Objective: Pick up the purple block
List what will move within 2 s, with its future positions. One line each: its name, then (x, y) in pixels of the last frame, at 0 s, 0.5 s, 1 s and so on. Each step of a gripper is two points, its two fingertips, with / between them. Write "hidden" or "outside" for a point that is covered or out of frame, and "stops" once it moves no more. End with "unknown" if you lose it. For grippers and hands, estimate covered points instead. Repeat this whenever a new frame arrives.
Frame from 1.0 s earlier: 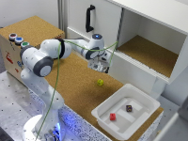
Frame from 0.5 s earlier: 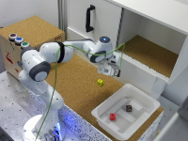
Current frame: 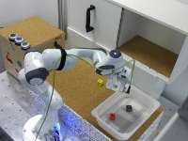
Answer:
gripper: (121, 86)/(117, 77) (126, 98)/(125, 88) (130, 103)/(132, 94) (130, 107)/(134, 98) (127, 108)/(131, 100)

